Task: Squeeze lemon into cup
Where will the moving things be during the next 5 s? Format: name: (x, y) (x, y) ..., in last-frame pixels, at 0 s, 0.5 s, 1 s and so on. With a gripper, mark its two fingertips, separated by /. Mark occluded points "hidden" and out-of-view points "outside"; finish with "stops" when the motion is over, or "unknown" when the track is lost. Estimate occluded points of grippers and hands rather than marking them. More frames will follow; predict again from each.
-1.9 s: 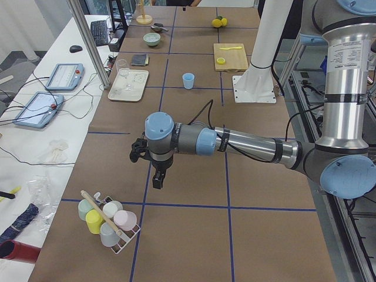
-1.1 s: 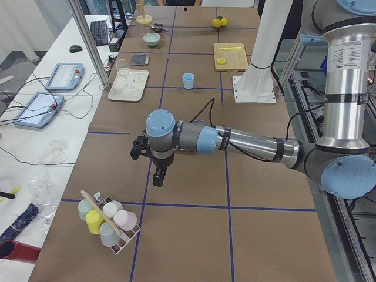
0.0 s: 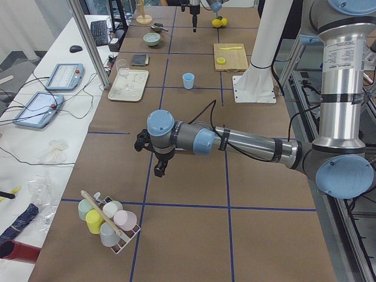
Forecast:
yellow lemon slice: (221, 60) (221, 60) (221, 60) (221, 60) (221, 60) (221, 60) (221, 60) (219, 59) (217, 58) (214, 57) (205, 60)
robot's right gripper: (194, 33)/(194, 29) (209, 52)/(209, 48) (219, 58)/(220, 52) (222, 62)/(223, 55) (222, 63)/(222, 57) (221, 64)/(221, 57) (220, 64)/(220, 58) (219, 63)/(219, 59) (217, 60)/(217, 57) (213, 58)/(214, 55) (209, 58)/(211, 55)

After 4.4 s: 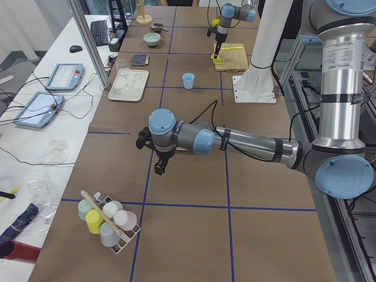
yellow lemon slice: (215, 57) (207, 60) (198, 63) (191, 66) (190, 71) (188, 75) hidden hidden hidden hidden hidden
robot's left gripper: (163, 172)/(172, 154) (164, 173)/(173, 155) (164, 173)/(173, 156) (164, 173)/(173, 156) (164, 173)/(173, 156) (164, 173)/(173, 156) (164, 173)/(173, 156) (165, 172)/(174, 154) (169, 159)/(175, 143) (167, 153)/(172, 140) (166, 157)/(170, 145)
robot's right gripper: (214, 59)/(215, 55) (210, 57)/(211, 54) (201, 63)/(203, 60) (188, 69)/(190, 66) (185, 73)/(188, 70) (186, 75)/(189, 71) (186, 76)/(189, 71) (188, 66)/(191, 61) (189, 43)/(191, 38) (188, 33)/(190, 28) (189, 32)/(190, 27)

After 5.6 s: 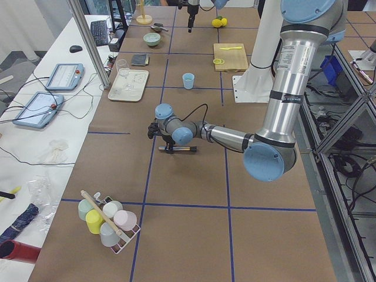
metal muddler with black tip: (177, 149) (178, 127) (179, 106) (180, 86) (181, 73) (181, 59) (183, 60) (184, 63) (184, 65) stops
robot's left gripper: (171, 154)/(174, 144) (172, 148)/(173, 144) (171, 125)/(172, 121) (174, 83)/(176, 79) (175, 60)/(177, 57) (176, 55)/(178, 52) (180, 59)/(182, 57) (180, 60)/(182, 58) (180, 62)/(182, 60) (180, 67)/(182, 64) (180, 69)/(182, 66)

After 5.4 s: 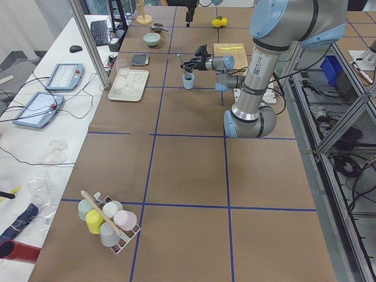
metal muddler with black tip: (184, 69) (179, 69) (173, 70) (167, 85) (167, 115) (177, 139) (182, 150) (182, 150) (182, 151) (182, 151) hidden
robot's left gripper: (180, 67)/(182, 64) (180, 50)/(182, 47) (170, 52)/(172, 49) (160, 85)/(163, 83) (160, 119)/(162, 115) (172, 146)/(173, 142) (178, 154)/(178, 150) (177, 154)/(177, 150) (176, 154)/(177, 147) (160, 157)/(165, 143) (153, 183)/(160, 165)
robot's right gripper: (187, 27)/(190, 22) (187, 27)/(190, 22) (187, 27)/(190, 22) (186, 27)/(189, 22) (185, 26)/(188, 21) (185, 23)/(187, 17) (185, 20)/(187, 15) (185, 20)/(187, 15) (185, 20)/(187, 15) (183, 16)/(185, 10) (183, 8)/(183, 3)

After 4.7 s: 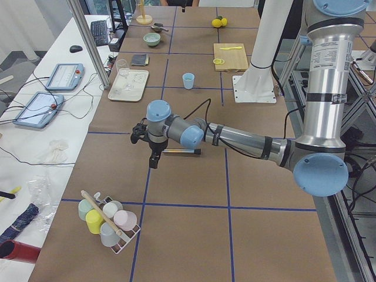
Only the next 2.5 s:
robot's left gripper: (155, 167)/(161, 151) (156, 193)/(162, 173) (164, 201)/(169, 180) (165, 201)/(170, 181) (161, 197)/(167, 177) (160, 195)/(166, 175)

